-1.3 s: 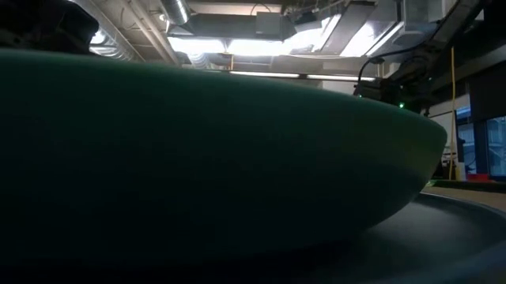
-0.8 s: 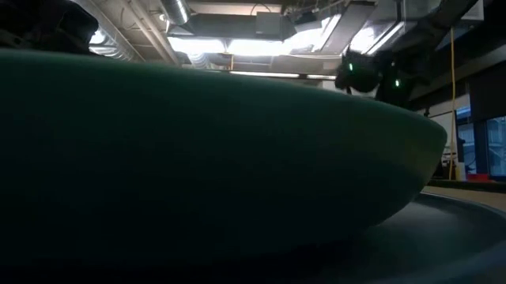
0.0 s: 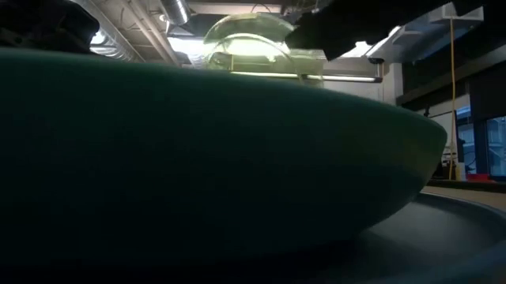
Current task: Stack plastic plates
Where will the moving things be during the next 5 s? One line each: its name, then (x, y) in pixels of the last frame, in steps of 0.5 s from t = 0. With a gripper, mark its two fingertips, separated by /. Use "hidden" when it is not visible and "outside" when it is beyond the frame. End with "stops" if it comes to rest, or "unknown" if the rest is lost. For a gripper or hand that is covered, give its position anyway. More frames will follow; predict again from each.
translucent green plastic cup: (258, 58) (228, 34) hidden hidden hidden hidden (496, 190) (412, 138) (272, 51) (198, 71) hidden
left gripper: (103, 93)/(87, 98) (131, 56)/(119, 71) (138, 55)/(126, 68) (144, 56)/(132, 69) (144, 54)/(133, 68) (145, 54)/(134, 68) (146, 55)/(134, 69) (152, 52)/(137, 65) (162, 45)/(141, 59) (156, 43)/(136, 58) (135, 64)/(115, 77)
right gripper: (285, 40)/(304, 52) (267, 2)/(309, 51) (262, 8)/(316, 64) outside outside outside outside outside outside (222, 63)/(257, 82) (270, 57)/(282, 65)

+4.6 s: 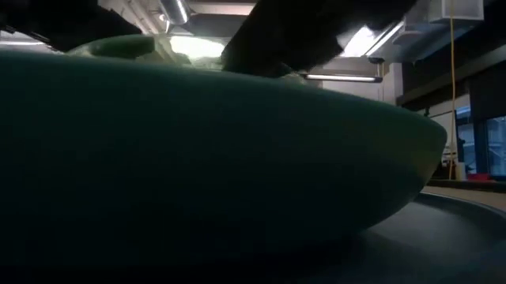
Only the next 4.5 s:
left gripper: (154, 43)/(134, 58) (130, 69)/(111, 81) (112, 83)/(93, 91) (109, 87)/(90, 93) (107, 91)/(87, 96) stops
right gripper: (222, 63)/(257, 82) (281, 55)/(288, 61) (349, 83)/(354, 88) (374, 86)/(378, 97) (398, 89)/(402, 106) stops

